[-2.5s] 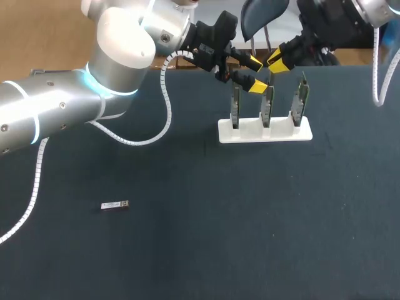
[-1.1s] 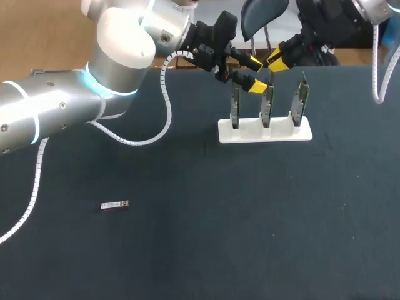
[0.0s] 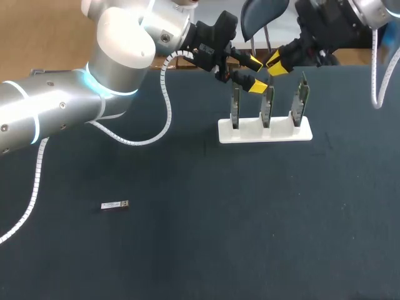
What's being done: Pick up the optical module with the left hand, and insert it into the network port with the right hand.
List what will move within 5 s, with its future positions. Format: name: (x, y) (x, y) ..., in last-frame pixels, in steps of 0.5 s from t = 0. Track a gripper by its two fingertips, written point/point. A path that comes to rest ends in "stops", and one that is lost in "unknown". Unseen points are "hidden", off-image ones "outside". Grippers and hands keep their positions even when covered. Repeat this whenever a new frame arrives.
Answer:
silver optical module: (271, 76) (271, 76) (271, 76) (271, 76) (271, 76) (271, 76) (270, 81) (270, 86) stops
robot's right gripper: (270, 71)/(270, 67) (271, 75)/(270, 66) (279, 74)/(274, 51) (278, 64)/(273, 48) (268, 57)/(268, 56) (268, 60)/(268, 60) (270, 68)/(270, 68) (269, 76)/(269, 75) (269, 78)/(269, 78) (271, 64)/(271, 64) (311, 59)/(311, 58)

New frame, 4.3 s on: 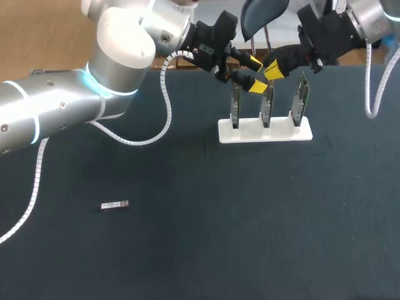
robot's left gripper: (260, 69)/(264, 88) (260, 69)/(264, 88) (260, 69)/(264, 88) (260, 69)/(264, 88) (260, 69)/(264, 88) (260, 69)/(264, 88) (260, 69)/(264, 88) (257, 49)/(261, 72) (222, 35)/(226, 65) (158, 82)/(166, 112) (118, 139)/(132, 173)
robot's right gripper: (267, 75)/(267, 75) (296, 58)/(296, 58) (323, 66)/(323, 66) (327, 72)/(327, 71) (324, 76)/(324, 75) (326, 81)/(321, 71) (328, 87)/(319, 65) stops

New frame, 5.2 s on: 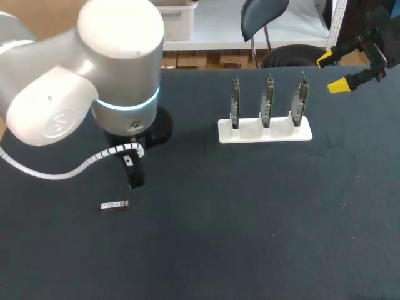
silver optical module: (115, 205) (115, 205) (115, 205) (115, 205) (115, 205) (115, 204) (117, 194) (121, 172) (138, 114) (180, 65) (227, 40)
robot's left gripper: (119, 149)/(133, 184) (111, 165)/(117, 199) (106, 186)/(110, 219) (104, 193)/(108, 226) (104, 193)/(106, 225) (108, 195)/(108, 217) (111, 203)/(111, 207) (116, 183)/(117, 187) (129, 118)/(131, 123) (173, 64)/(175, 68) (222, 43)/(224, 47)

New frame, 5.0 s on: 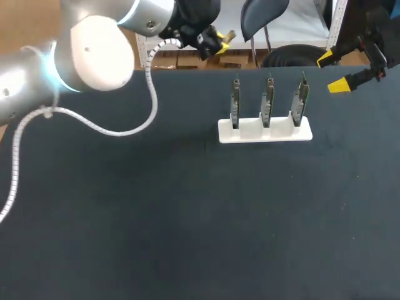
silver optical module: (227, 40) (260, 31) (284, 39) (293, 44) (302, 48) (302, 50) (303, 54) (305, 59) (307, 61) stops
robot's left gripper: (222, 43)/(224, 47) (257, 36)/(258, 40) (283, 44)/(284, 48) (290, 47)/(291, 51) (302, 53)/(303, 56) (303, 55)/(304, 58) (303, 58)/(305, 62) (305, 65)/(306, 68) (307, 66)/(308, 69) stops

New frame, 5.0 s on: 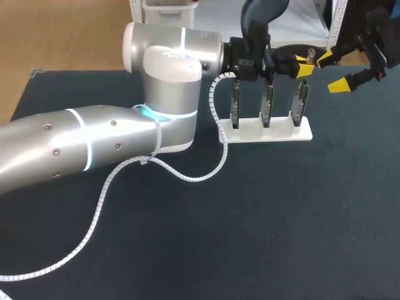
robot's right gripper: (328, 88)/(319, 65) (328, 88)/(319, 65) (331, 80)/(322, 56) (335, 66)/(326, 43) (325, 64)/(315, 42) (317, 64)/(308, 42) (313, 63)/(304, 42) (313, 64)/(304, 42) (312, 62)/(306, 47) (309, 55)/(308, 52) (308, 54)/(307, 51)

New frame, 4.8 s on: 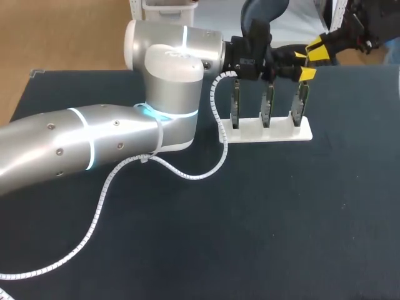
robot's left gripper: (308, 63)/(313, 73) (305, 57)/(314, 77) (293, 65)/(303, 84) (298, 68)/(306, 89) (291, 73)/(300, 93) (293, 78)/(301, 99) stops

